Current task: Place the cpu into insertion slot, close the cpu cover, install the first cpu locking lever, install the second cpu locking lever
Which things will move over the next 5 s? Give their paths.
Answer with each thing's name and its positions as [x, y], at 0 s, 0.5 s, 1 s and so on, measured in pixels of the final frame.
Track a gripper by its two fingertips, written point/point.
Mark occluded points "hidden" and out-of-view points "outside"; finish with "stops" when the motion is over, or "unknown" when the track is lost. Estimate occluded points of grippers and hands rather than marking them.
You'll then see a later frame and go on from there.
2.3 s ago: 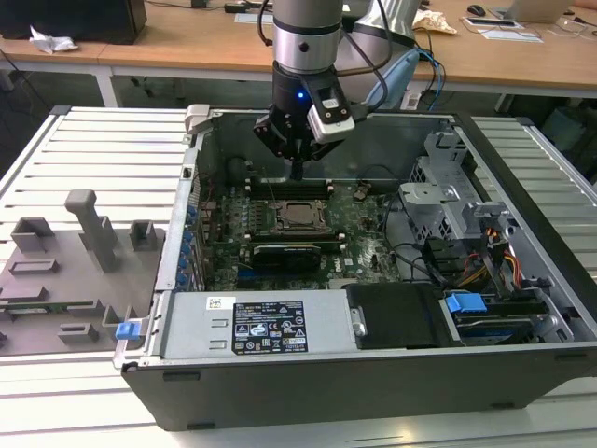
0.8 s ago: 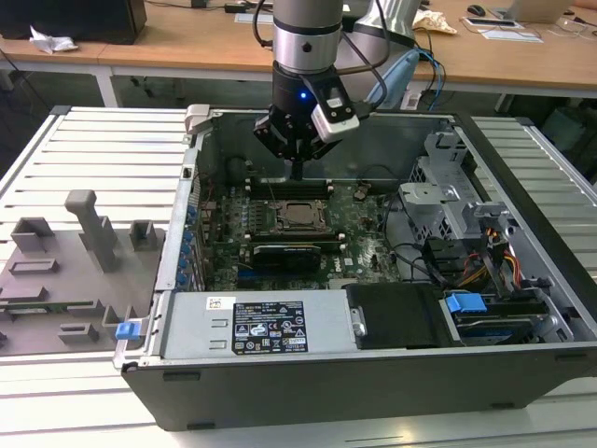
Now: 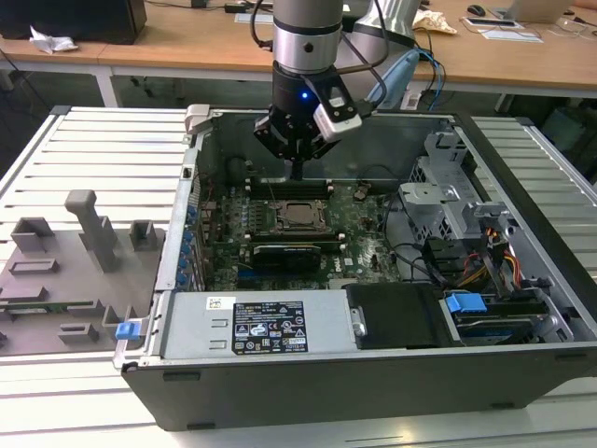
gripper: [296, 179]/[296, 179] [296, 179]/[296, 179] [296, 179]/[295, 179] [293, 179]/[292, 179] [287, 179]/[287, 179] [286, 181]/[285, 181] [280, 181]/[280, 181] [272, 181]/[272, 181] [261, 182]/[261, 182] stops

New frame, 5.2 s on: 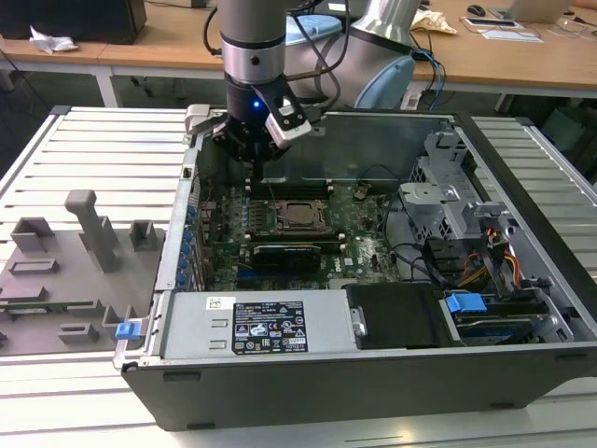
metal cpu locking lever: [270, 185] [271, 184] [273, 184] [275, 184] [286, 188] [295, 193] stops
gripper: [257, 179]/[257, 179] [260, 179]/[260, 179] [261, 180]/[261, 181] [269, 181]/[269, 181] [278, 182]/[278, 182] [284, 183]/[284, 183] [289, 183]/[289, 183] [294, 188]/[293, 188] [298, 190]/[298, 190] [301, 193]/[300, 193] [302, 194]/[302, 194]

